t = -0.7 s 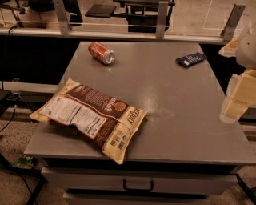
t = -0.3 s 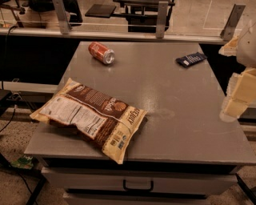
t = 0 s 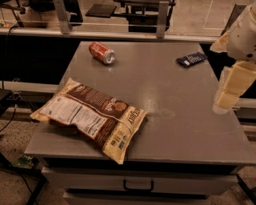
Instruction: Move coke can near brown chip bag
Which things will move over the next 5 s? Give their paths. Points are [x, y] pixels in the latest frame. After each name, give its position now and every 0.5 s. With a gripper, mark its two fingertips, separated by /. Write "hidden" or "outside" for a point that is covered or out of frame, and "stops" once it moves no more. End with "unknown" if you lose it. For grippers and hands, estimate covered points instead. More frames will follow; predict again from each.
robot gripper with yellow fingers: [219, 111]/[211, 49] [185, 93]/[183, 43] [149, 74]/[157, 38] [129, 66]/[146, 37] [113, 62]/[139, 36] [100, 61]/[132, 36] [88, 60]/[122, 39] [85, 63]/[117, 42] [90, 64]/[112, 47] [97, 63]/[109, 49] [100, 59]/[111, 45]

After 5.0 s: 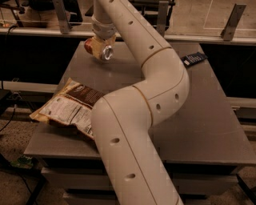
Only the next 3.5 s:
red coke can: [98, 49] [100, 45] [103, 47] [107, 52] [110, 62] [110, 73] [112, 80] [112, 84]
robot gripper with yellow fingers: [100, 59]/[111, 45] [102, 55]/[112, 42] [106, 56]/[114, 44] [112, 61]/[117, 49] [116, 71]/[119, 58] [119, 81]/[120, 68] [121, 89]/[122, 76] [121, 93]/[123, 80]

